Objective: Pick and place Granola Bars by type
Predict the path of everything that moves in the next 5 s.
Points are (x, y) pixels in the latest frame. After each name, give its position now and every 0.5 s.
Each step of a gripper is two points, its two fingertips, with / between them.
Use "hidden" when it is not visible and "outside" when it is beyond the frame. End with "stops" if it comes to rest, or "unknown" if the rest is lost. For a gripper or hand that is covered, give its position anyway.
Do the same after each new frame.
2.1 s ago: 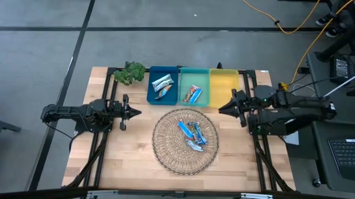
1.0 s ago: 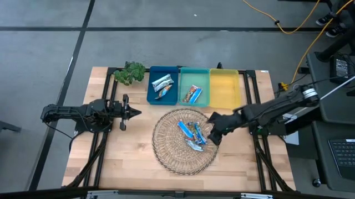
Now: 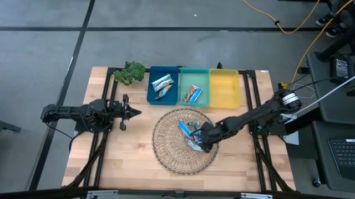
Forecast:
blue granola bar: (199, 133) (199, 133) (199, 134) (201, 134) (212, 118) (220, 104) (232, 90) (250, 74) (253, 65) (246, 71) (237, 80)
robot's right gripper: (204, 145)/(210, 138) (203, 145)/(207, 140) (205, 144)/(206, 143) (210, 144)/(210, 144) (213, 128)/(213, 128) (216, 119)/(216, 119) (235, 99)/(235, 98) (250, 86)/(250, 86) (252, 77)/(252, 77) (236, 85)/(236, 84) (230, 96)/(230, 96)

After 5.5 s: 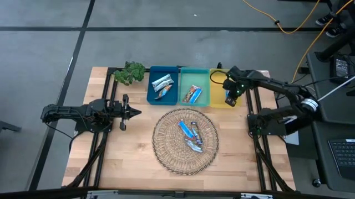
robot's right gripper: (229, 98)/(229, 98) (228, 98)/(228, 98) (229, 99)/(230, 97) (228, 98)/(231, 94) (222, 85)/(225, 81) (211, 86)/(213, 81) (206, 100)/(208, 95) (204, 110)/(207, 105) (202, 116)/(205, 111) (199, 123)/(202, 117) (197, 131)/(203, 122)

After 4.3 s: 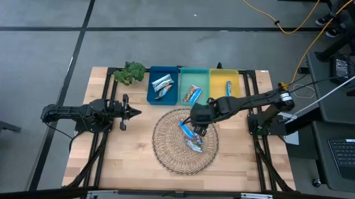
brown and silver granola bar: (196, 133) (196, 133) (196, 133) (197, 133) (197, 133) (197, 132) (197, 132) (202, 122) (207, 111) (218, 96) (230, 79)
robot's right gripper: (199, 121)/(202, 116) (199, 128)/(203, 120) (195, 131)/(201, 123) (194, 133)/(201, 126) (195, 133)/(201, 125) (196, 131)/(199, 127) (197, 131)/(199, 129) (198, 126)/(201, 123) (203, 114)/(205, 111) (216, 97)/(218, 94) (225, 79)/(227, 75)

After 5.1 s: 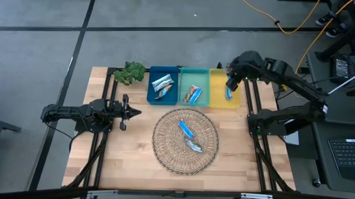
brown and silver granola bar: (232, 76) (228, 73) (224, 72) (222, 79) (220, 84) (219, 88) (218, 90) (219, 90) hidden (219, 90) (219, 90)
robot's right gripper: (228, 74)/(230, 71) (228, 65)/(231, 62) (222, 69)/(225, 67) (220, 76)/(222, 74) (219, 84)/(221, 82) (219, 88)/(221, 86) (217, 90)/(221, 86) (216, 92)/(221, 88) (210, 100)/(212, 96) (200, 117)/(198, 110) (196, 122)/(195, 115)

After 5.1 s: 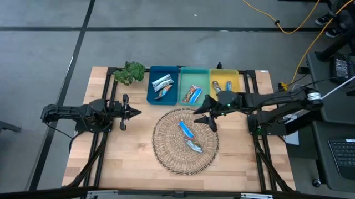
robot's right gripper: (194, 122)/(194, 114) (180, 125)/(182, 116) (181, 123)/(187, 115) (182, 129)/(189, 122) (183, 129)/(189, 122) (183, 131)/(188, 125) (183, 130)/(188, 125) (184, 131)/(187, 128) (178, 125)/(180, 121) (180, 130)/(184, 124) (180, 131)/(185, 122)

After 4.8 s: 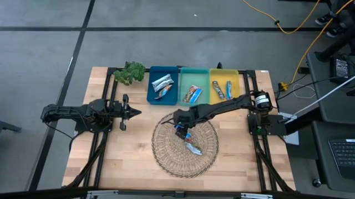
blue granola bar with red ends: (183, 130) (183, 130) (183, 131) (183, 131) (182, 124) (187, 106) (193, 89) (197, 70) (196, 64) (194, 73) (197, 75)
robot's right gripper: (180, 130)/(185, 122) (180, 131)/(184, 124) (181, 129)/(183, 125) (182, 130)/(182, 129) (179, 125)/(179, 124) (178, 113)/(179, 112) (185, 91)/(186, 90) (195, 68)/(195, 68) (192, 61)/(192, 60) (191, 74)/(191, 73) (195, 76)/(195, 76)

